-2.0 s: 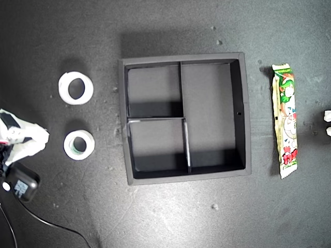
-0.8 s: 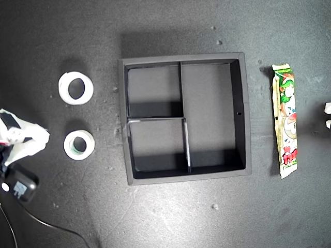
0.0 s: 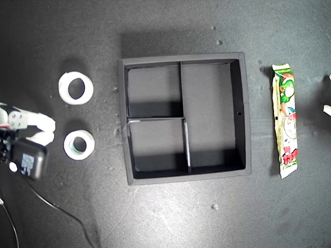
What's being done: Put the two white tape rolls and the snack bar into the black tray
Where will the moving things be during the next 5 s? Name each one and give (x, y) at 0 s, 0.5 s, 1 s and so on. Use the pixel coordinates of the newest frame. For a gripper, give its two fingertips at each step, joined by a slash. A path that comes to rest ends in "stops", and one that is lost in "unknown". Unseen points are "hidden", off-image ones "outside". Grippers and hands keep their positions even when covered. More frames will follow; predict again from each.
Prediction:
robot's left gripper: (49, 131)/(50, 131) (57, 129)/(57, 128) (64, 125)/(66, 114) (64, 114)/(68, 101) (58, 114)/(63, 96) (58, 113)/(64, 96) (63, 107)/(67, 92) (61, 115)/(67, 99) (60, 117)/(67, 101) (63, 116)/(70, 100) (63, 116)/(70, 100)
robot's right gripper: (328, 112)/outside (328, 109)/(328, 108) (325, 111)/(327, 104) (328, 113)/(328, 112) (322, 116)/(324, 107) (329, 67)/(330, 66) (295, 62)/(295, 54) (320, 102)/(316, 93) (310, 125)/(296, 113) (295, 130)/(280, 119) (293, 122)/(282, 114)

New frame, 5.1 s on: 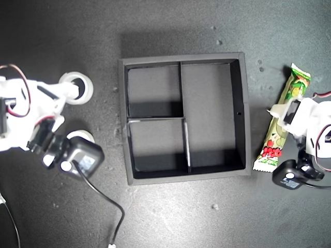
colorful wrapped snack bar: (283, 119) (284, 117) (284, 105) (246, 113) (219, 117) (212, 117) stops
robot's left gripper: (63, 117)/(70, 101) (64, 114)/(71, 99) (63, 115)/(70, 99) (62, 115)/(69, 100) (62, 116)/(69, 100) (62, 116)/(70, 100) (62, 116)/(70, 100) (61, 116)/(69, 100) (63, 112)/(70, 96) (65, 108)/(71, 94) (67, 103)/(67, 101)
robot's right gripper: (290, 120)/(283, 114) (288, 118)/(283, 114) (286, 108)/(280, 104) (253, 105)/(246, 101) (214, 121)/(206, 118) (213, 120)/(202, 115) (217, 114)/(188, 101) (251, 93)/(229, 80) (274, 76)/(274, 76) (316, 115)/(316, 114) (318, 157)/(317, 157)

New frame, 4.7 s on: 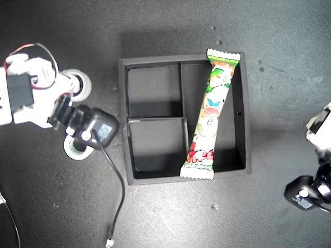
white tape roll: (74, 86) (83, 85) (116, 86) (150, 87) (162, 84) (164, 83) stops
robot's left gripper: (69, 102)/(72, 95) (71, 103)/(72, 102) (109, 101)/(110, 99) (142, 108)/(143, 107) (152, 105)/(156, 99) (142, 103)/(153, 85) (102, 105)/(115, 84) (72, 141)/(84, 119) (57, 174)/(64, 153) (66, 170)/(73, 151) (72, 174)/(78, 155)
robot's right gripper: (316, 136)/(316, 136) (321, 156)/(321, 156) (306, 148)/(306, 148) (302, 146)/(302, 146) (299, 148)/(299, 147) (299, 145)/(298, 144) (325, 136)/(325, 136) outside (323, 130)/(323, 130) (318, 129)/(318, 129) (318, 131)/(318, 130)

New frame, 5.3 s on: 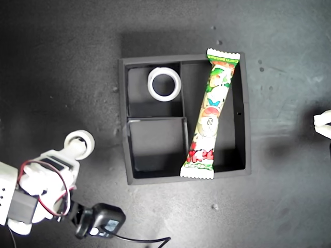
white tape roll: (79, 145) (78, 142) (65, 139) (99, 143) (133, 145) (151, 146) (153, 146) (150, 147) (149, 150) stops
robot's left gripper: (71, 174)/(78, 155) (74, 162)/(78, 150) (64, 150)/(65, 148) (97, 156)/(98, 155) (127, 158)/(129, 157) (150, 161)/(151, 159) (144, 161)/(145, 159) (144, 160)/(151, 148) (106, 143)/(113, 131) (46, 122)/(50, 110) (48, 128)/(50, 118)
robot's right gripper: (318, 131)/(318, 131) (317, 134)/(317, 134) (316, 136)/(316, 136) (313, 136)/(313, 135) (318, 129)/(318, 129) (325, 129)/(325, 128) (325, 130)/(325, 130) (325, 130)/(325, 130) (325, 131)/(325, 130) (329, 130)/(329, 127) outside

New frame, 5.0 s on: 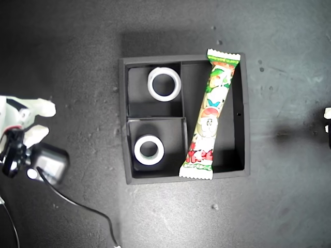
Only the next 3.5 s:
robot's left gripper: (48, 128)/(50, 118) (47, 132)/(50, 123) (48, 129)/(48, 129) (47, 126)/(47, 126) (42, 126)/(43, 126) stops

